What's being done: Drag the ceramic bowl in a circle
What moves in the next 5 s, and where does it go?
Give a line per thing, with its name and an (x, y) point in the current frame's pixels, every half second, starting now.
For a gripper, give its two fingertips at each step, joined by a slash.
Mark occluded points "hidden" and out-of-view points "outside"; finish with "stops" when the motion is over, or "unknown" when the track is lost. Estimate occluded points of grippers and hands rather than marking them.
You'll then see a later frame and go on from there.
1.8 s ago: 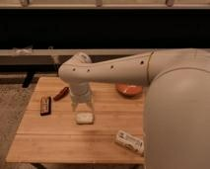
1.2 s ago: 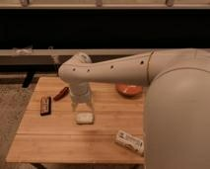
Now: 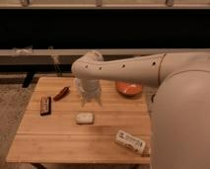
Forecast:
orange ceramic bowl: (129, 85) (129, 85) (129, 85) (129, 85) (129, 85) (131, 85) hidden hidden hidden (119, 104) (113, 96)
robot's right gripper: (83, 106)/(102, 105) (95, 97)/(114, 97) (105, 92)/(121, 91) (112, 89)/(127, 87) (113, 92)/(127, 89) (115, 93)/(127, 90) (120, 93)/(122, 92) (122, 95)/(123, 94) (119, 105)/(120, 104) (103, 105)/(104, 105) (95, 99)/(96, 99)

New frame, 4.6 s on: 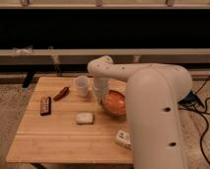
orange ceramic bowl: (116, 103) (112, 94) hidden hidden hidden hidden (122, 104) (113, 97) hidden hidden hidden
robot's right gripper: (100, 104)/(102, 104) (95, 97)/(97, 97) (102, 89)/(103, 88) (115, 87)/(116, 87) (124, 92)/(125, 92) (118, 101)/(119, 101) (106, 103)/(107, 103) (96, 99)/(97, 99) (97, 93)/(98, 92) (107, 90)/(108, 90) (109, 94)/(117, 92)

